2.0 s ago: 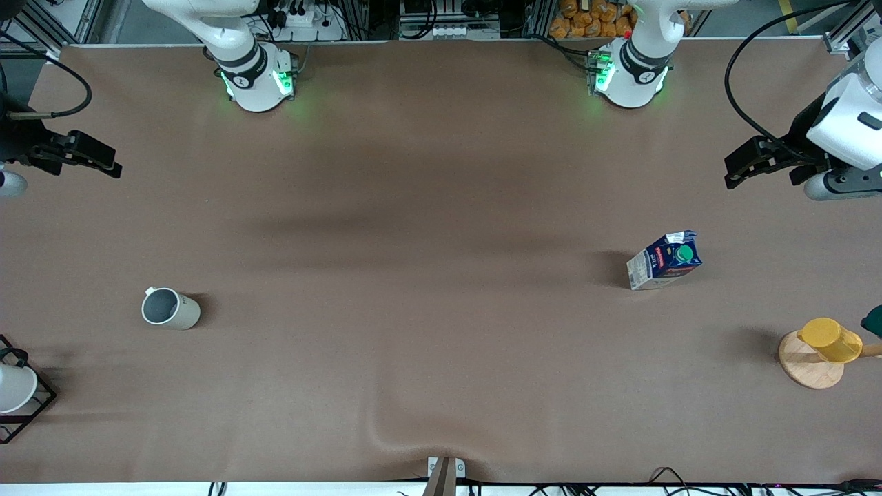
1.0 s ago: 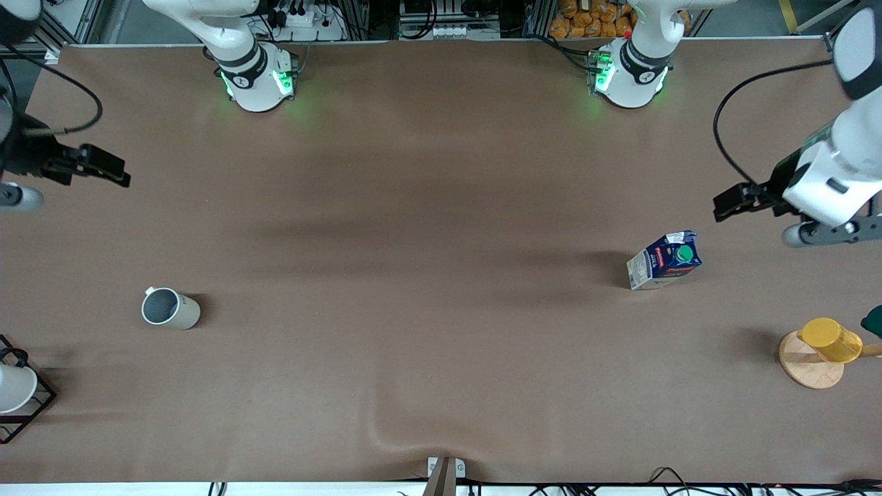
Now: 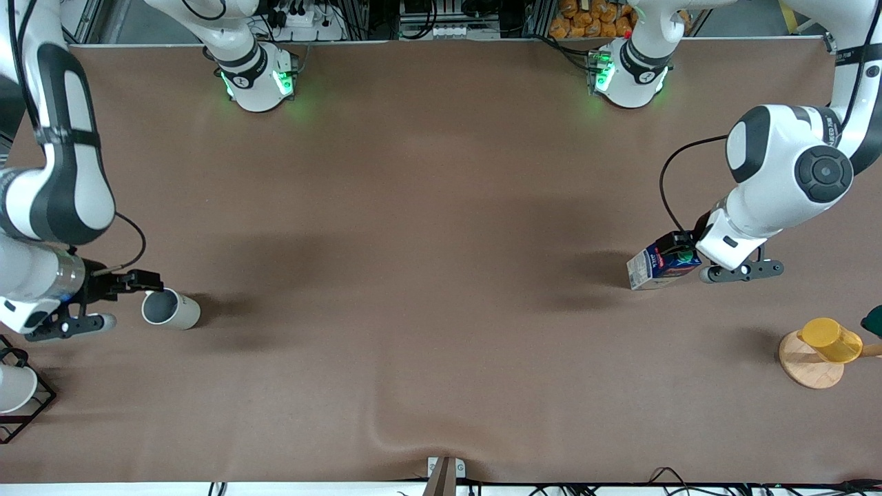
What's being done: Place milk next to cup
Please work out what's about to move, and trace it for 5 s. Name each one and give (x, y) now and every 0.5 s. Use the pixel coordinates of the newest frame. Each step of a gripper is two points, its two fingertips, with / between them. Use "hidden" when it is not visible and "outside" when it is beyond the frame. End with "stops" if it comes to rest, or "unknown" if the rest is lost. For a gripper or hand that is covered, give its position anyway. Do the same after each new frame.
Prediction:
grey cup: (170, 307) (170, 307) (170, 307) (170, 307) (170, 307) (168, 311) (172, 325) (228, 347) (325, 337) (370, 321) (401, 306)
blue and white milk carton: (663, 260) (663, 260) (663, 260) (663, 260) (663, 260) (664, 263) (665, 263) (676, 266) (680, 257) (674, 252) (666, 248)
robot's left gripper: (663, 253)/(704, 249) (664, 256)/(705, 249) (661, 256)/(700, 249) (664, 256)/(694, 251) (667, 256)/(690, 252) (670, 258)/(689, 254) (672, 258)/(689, 255) (684, 259)/(702, 255) (689, 251)/(708, 247) (685, 246)/(705, 243) (676, 244)/(696, 240)
robot's right gripper: (117, 295)/(160, 287) (126, 320)/(164, 304) (139, 319)/(176, 301) (154, 313)/(188, 292) (156, 311)/(189, 290) (172, 303)/(183, 294) (168, 314)/(170, 312) (222, 334)/(223, 332) (320, 316)/(321, 313) (405, 300)/(405, 298) (436, 278)/(435, 276)

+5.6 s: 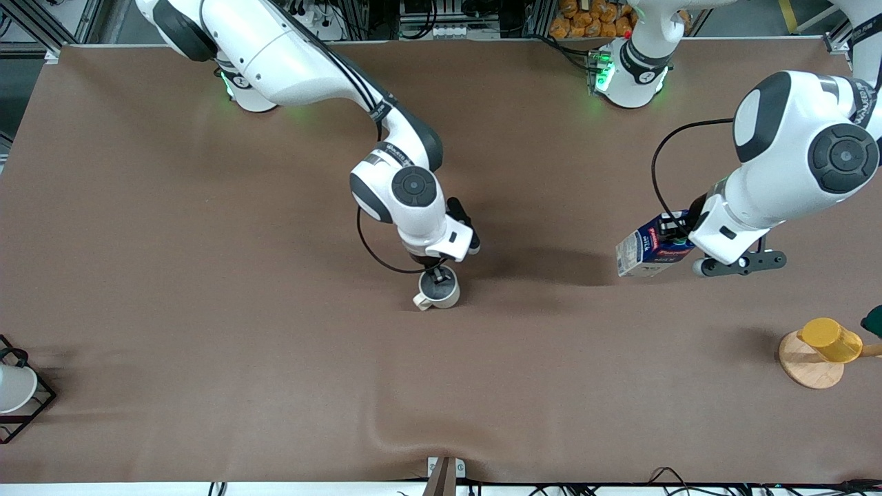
blue and white milk carton: (656, 244) (630, 232) (569, 216) (505, 212) (479, 216) (460, 222) (450, 226) (442, 226) stops
robot's left gripper: (661, 238)/(681, 235) (634, 226)/(654, 223) (574, 206)/(593, 201) (502, 200)/(520, 195) (462, 198)/(480, 195) (454, 210)/(471, 209) (442, 214)/(460, 213) (434, 214)/(456, 213) (423, 214)/(464, 213) (473, 219)/(521, 210) (620, 248)/(675, 242)
robot's right gripper: (432, 271)/(431, 270) (433, 273)/(429, 264) (437, 279)/(422, 247) (327, 314)/(332, 270) (205, 323)/(227, 276) (136, 261)/(182, 222) (103, 194)/(155, 182) (86, 179)/(139, 175) (61, 182)/(118, 182) (42, 180)/(100, 183) (43, 180)/(100, 183)

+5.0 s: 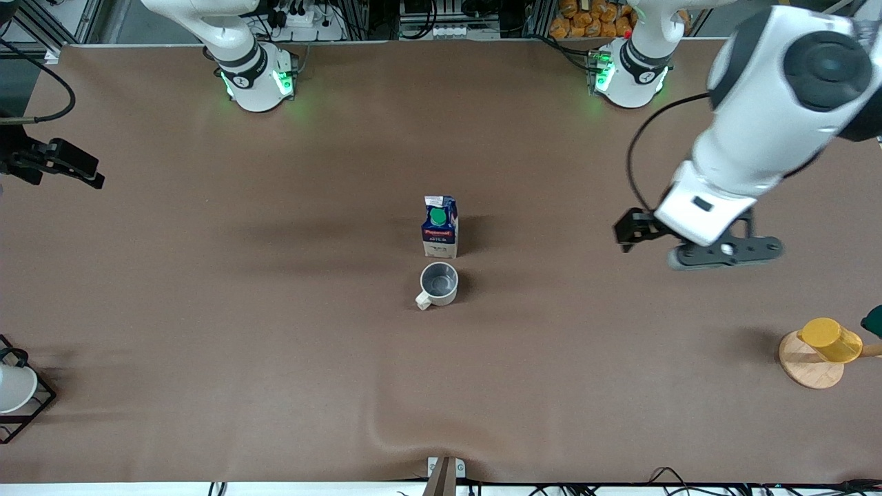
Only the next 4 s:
robot's left gripper: (625, 248)/(680, 243) (694, 230)/(754, 228) (704, 206)/(764, 201) (719, 189)/(779, 185) (735, 177)/(796, 174) (740, 178)/(800, 173) stops

